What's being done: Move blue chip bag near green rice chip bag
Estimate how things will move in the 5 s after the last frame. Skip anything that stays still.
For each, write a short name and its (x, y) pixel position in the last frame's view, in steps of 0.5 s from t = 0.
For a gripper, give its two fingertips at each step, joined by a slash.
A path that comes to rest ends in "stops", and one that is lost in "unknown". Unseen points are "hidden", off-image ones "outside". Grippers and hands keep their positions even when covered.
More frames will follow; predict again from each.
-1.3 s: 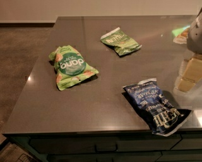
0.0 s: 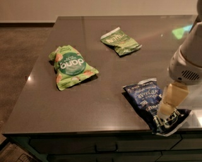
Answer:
blue chip bag: (157, 107) (157, 107) (157, 107) (156, 105) (151, 97) (141, 87) (126, 77) (111, 69) (102, 66) (96, 67) (95, 77)
robot gripper: (161, 117)/(167, 91) (154, 124)/(161, 97) (149, 128)/(156, 101) (149, 120)/(154, 107) (147, 106)/(150, 99) (140, 91)/(142, 86) (125, 81)/(128, 76) (112, 73)/(114, 68) (103, 70)/(106, 65) (97, 70)/(100, 63) (93, 75)/(99, 63)

